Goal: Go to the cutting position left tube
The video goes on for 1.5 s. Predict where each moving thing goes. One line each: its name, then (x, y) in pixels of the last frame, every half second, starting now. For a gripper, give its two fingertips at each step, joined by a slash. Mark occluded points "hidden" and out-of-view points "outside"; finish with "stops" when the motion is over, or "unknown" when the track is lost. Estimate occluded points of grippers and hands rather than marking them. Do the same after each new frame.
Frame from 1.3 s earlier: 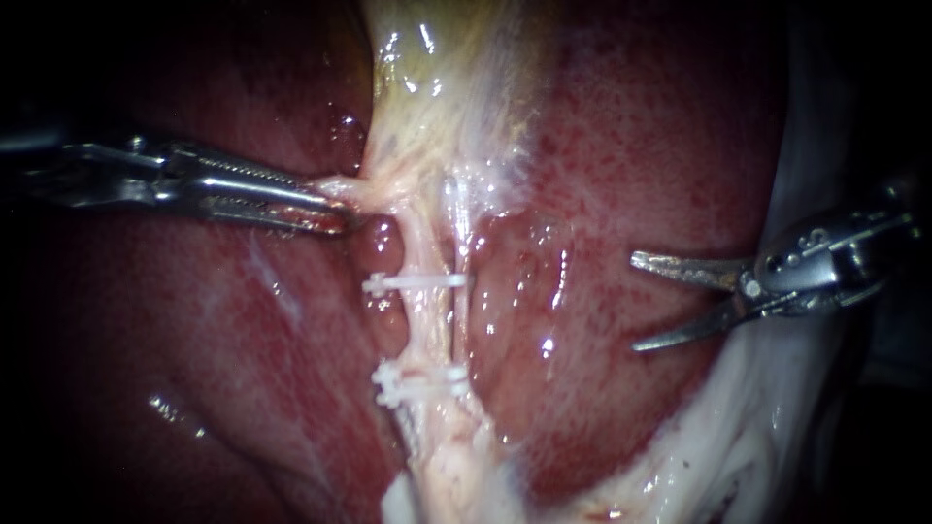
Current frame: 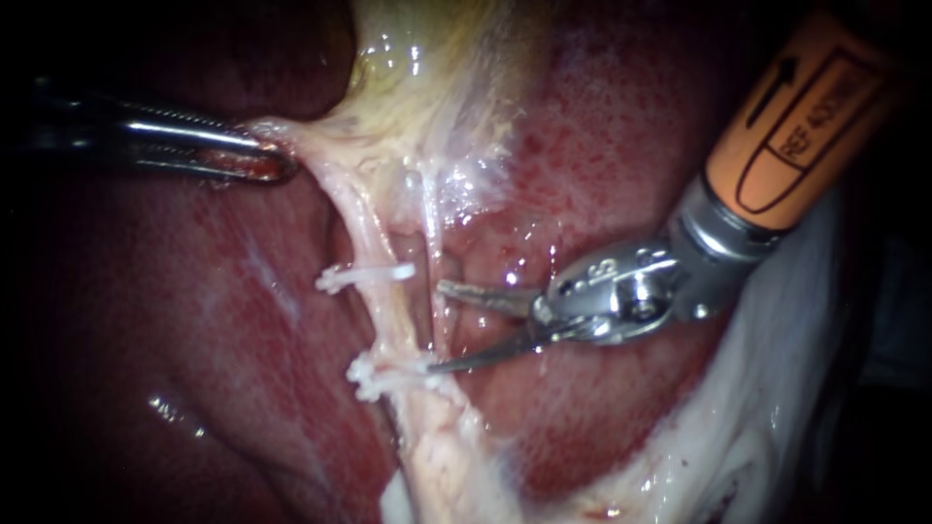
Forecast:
right gripper: (438, 287)/(428, 368) (422, 294)/(414, 364) (395, 303)/(387, 365) (329, 302)/(331, 365)

